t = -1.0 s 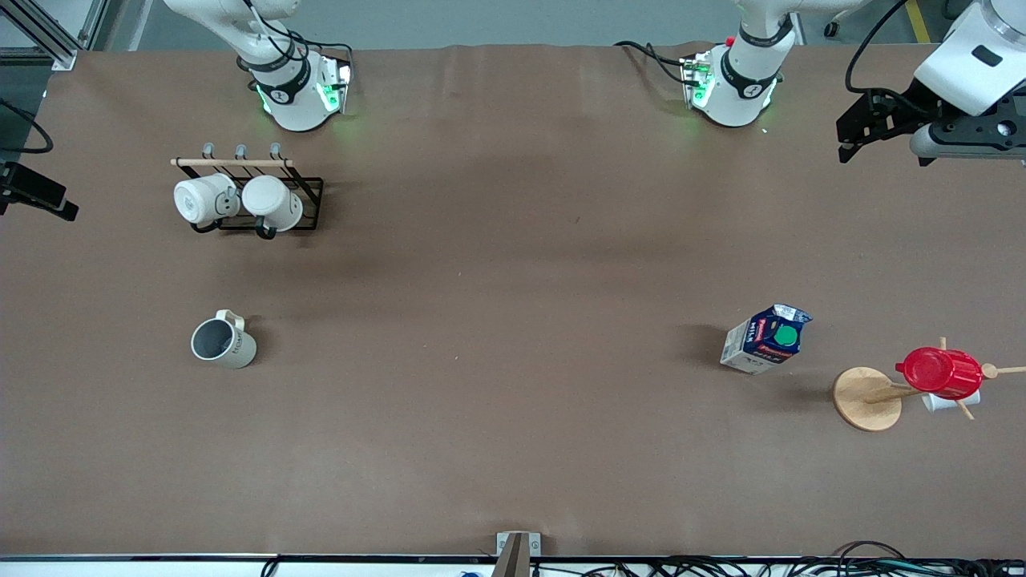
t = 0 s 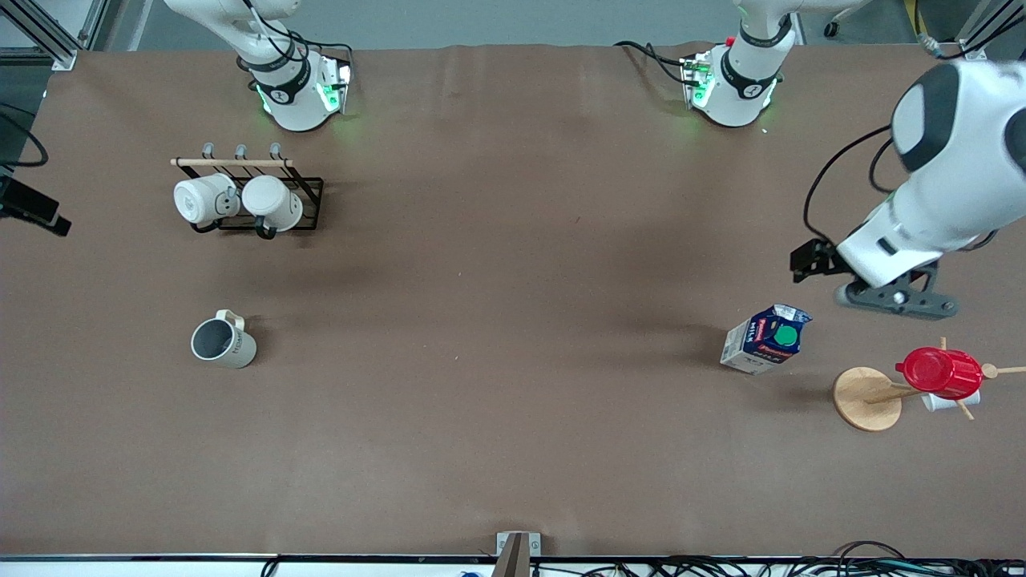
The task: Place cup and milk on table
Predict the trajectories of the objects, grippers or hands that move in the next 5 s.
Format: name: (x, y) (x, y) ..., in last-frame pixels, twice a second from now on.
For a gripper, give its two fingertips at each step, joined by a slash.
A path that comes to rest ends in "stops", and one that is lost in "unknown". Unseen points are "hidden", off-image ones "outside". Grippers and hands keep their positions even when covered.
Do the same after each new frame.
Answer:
gray mug: (223, 340) (223, 340) (223, 340) (223, 340) (222, 339) (256, 331) (345, 317) (435, 315) (482, 307) (497, 302) (500, 301)
blue and white milk carton: (765, 340) (765, 340) (765, 340) (768, 340) (780, 334) (803, 317) (789, 312) (724, 302) (636, 297) (576, 301) (554, 298)
robot's left gripper: (798, 278)/(857, 287) (768, 312)/(820, 327) (760, 326)/(805, 341) (764, 332)/(787, 340) (786, 323)/(810, 330) (824, 300)/(853, 308) (805, 296)/(833, 304) (733, 285)/(761, 290) (626, 284)/(652, 284) (561, 289)/(585, 285) (551, 289)/(574, 286)
robot's right gripper: (0, 223)/(66, 229) (79, 324)/(131, 324) (156, 342)/(201, 337) (174, 347)/(212, 342) (192, 348)/(196, 348) (196, 336)/(198, 336) (320, 320)/(323, 320) (408, 316)/(411, 316) (463, 304)/(465, 304) (475, 303)/(484, 302) (436, 299)/(479, 299)

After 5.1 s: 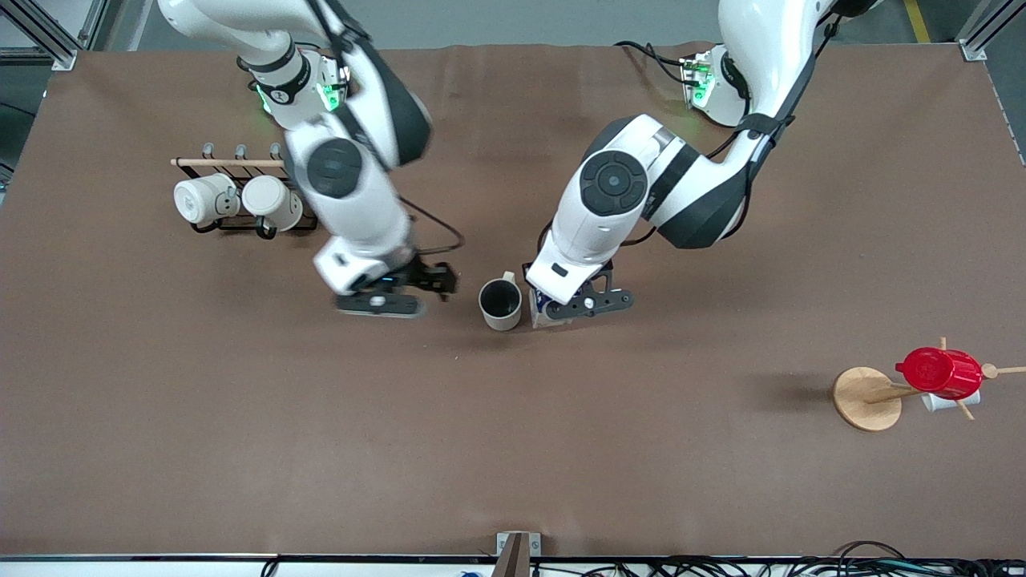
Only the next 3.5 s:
robot's left gripper: (546, 287)/(569, 283) (540, 286)/(563, 283) (536, 287)/(559, 285) (532, 290)/(555, 287) (520, 296)/(566, 290) (628, 315)/(685, 306) (793, 243)/(861, 232) (847, 187)/(916, 186)
robot's right gripper: (393, 293)/(442, 296) (193, 275)/(245, 289) (53, 246)/(112, 253) (47, 227)/(110, 233) (14, 203)/(83, 209) stops

